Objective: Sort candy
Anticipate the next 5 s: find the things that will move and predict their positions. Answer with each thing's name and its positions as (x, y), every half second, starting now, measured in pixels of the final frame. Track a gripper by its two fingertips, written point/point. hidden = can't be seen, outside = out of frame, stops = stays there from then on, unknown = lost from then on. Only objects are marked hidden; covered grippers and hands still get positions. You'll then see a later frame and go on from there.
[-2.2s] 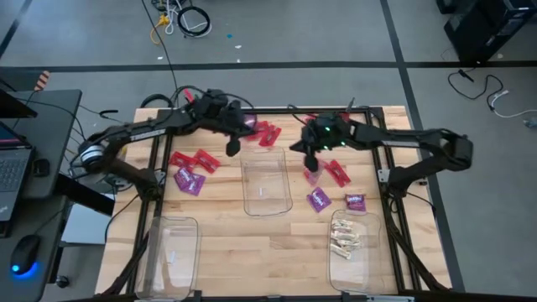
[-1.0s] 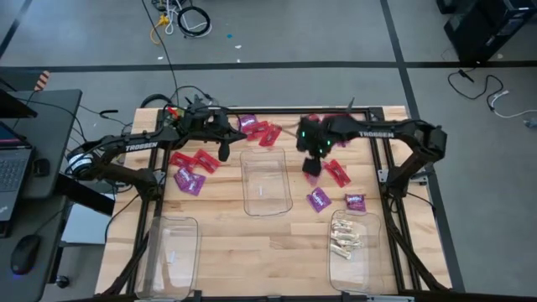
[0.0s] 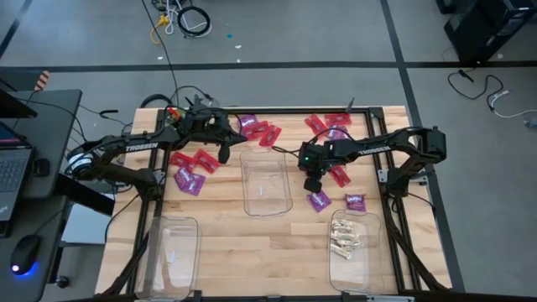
red KitKat packet: hidden (313, 172) hidden hidden hidden (275, 164) (275, 165) (274, 173) (269, 183) stops
robot's right gripper: (308, 175)/(308, 174) (304, 173)/(304, 173) (304, 179)/(307, 172) (305, 179)/(309, 172) (303, 165)/(303, 165) (269, 169)/(269, 169) (280, 163)/(280, 162) (281, 164)/(283, 156) (310, 158)/(314, 149) (329, 174)/(336, 164) (333, 176)/(338, 170)

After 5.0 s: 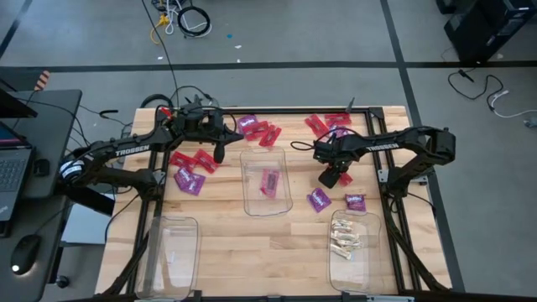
red KitKat packet: (340, 174) (328, 164) (277, 157) (264, 165) (261, 172) stops
robot's right gripper: (333, 176)/(338, 170) (323, 165)/(323, 165) (273, 157)/(273, 157) (261, 165)/(261, 164) (267, 159)/(270, 148) (300, 120)/(309, 110) (309, 125)/(318, 117) (313, 141)/(318, 136) (313, 136)/(322, 132) (315, 135)/(322, 133) (292, 125)/(303, 122)

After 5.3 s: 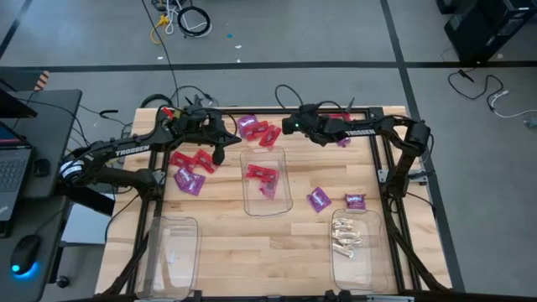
clear container with gold candies: (358, 251) (359, 248) (359, 245) (359, 245) (359, 245) (359, 245) (359, 245) (359, 245) (359, 245) (360, 243) (362, 240)
robot's right gripper: (296, 118)/(305, 117) (308, 125)/(317, 123) (306, 126)/(311, 122) (310, 106)/(310, 106) (316, 121)/(316, 121) (313, 129)/(313, 129) (325, 151)/(325, 151) (320, 146)/(320, 146) (303, 124)/(303, 124) (315, 122)/(315, 122) (317, 125)/(317, 124)

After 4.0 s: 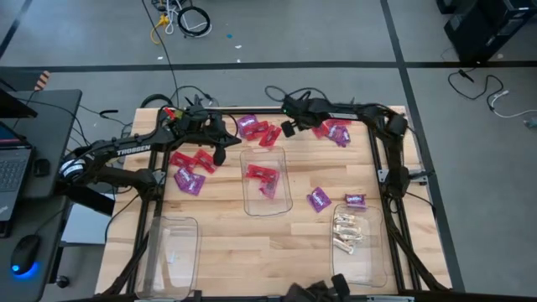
clear container with gold candies: (359, 245) (360, 243) (362, 240) (362, 239) (362, 240) (362, 240) (360, 241) (359, 235) stops
robot's right gripper: (303, 124)/(303, 124) (315, 122)/(315, 122) (317, 125)/(317, 124) (315, 122)/(315, 122) (292, 103)/(292, 103) (307, 109)/(307, 109) (313, 121)/(313, 121) (313, 120)/(313, 120) (313, 121)/(313, 121) (283, 108)/(283, 108) (297, 111)/(297, 111)

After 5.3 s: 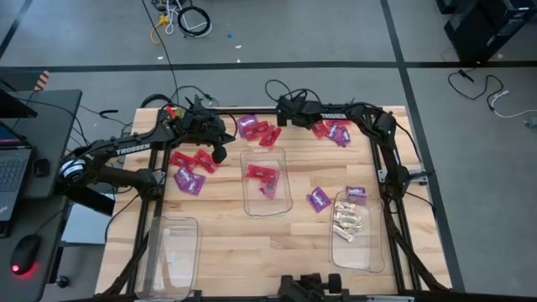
red KitKat packet: (316, 126) (316, 127) (303, 137) (302, 142) (302, 143) hidden (280, 144) (268, 176) (265, 184) stops
robot's left gripper: (235, 138)/(235, 138) (235, 139)/(235, 139) (238, 131)/(238, 131) (239, 130)/(239, 130) (239, 130)/(239, 130) (239, 128)/(239, 128) (238, 123)/(238, 123) (238, 123)/(238, 123) (250, 122)/(250, 122) (256, 124)/(258, 129) (255, 127)/(257, 134)
robot's right gripper: (299, 118)/(299, 118) (316, 125)/(316, 125) (303, 137)/(303, 137) (301, 143)/(303, 141) (296, 150)/(304, 144) (303, 141)/(303, 141) (277, 157)/(277, 157) (265, 176)/(265, 175) (271, 171)/(272, 160) (288, 156)/(291, 142) (291, 150)/(294, 137)

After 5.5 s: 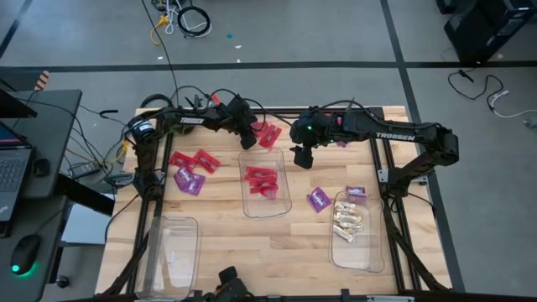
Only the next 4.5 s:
red KitKat packet: (256, 131) (257, 130) (258, 128) (258, 128) (258, 127) (258, 122) (260, 117) (265, 153) (264, 176) (263, 177)
robot's left gripper: (252, 128)/(255, 134) (253, 129)/(253, 129) (255, 111)/(255, 111) (256, 125)/(258, 130) (253, 125)/(256, 131) (254, 125)/(254, 125) (255, 115)/(255, 116) (258, 156)/(258, 156) (254, 176)/(254, 176) (257, 170)/(258, 175)

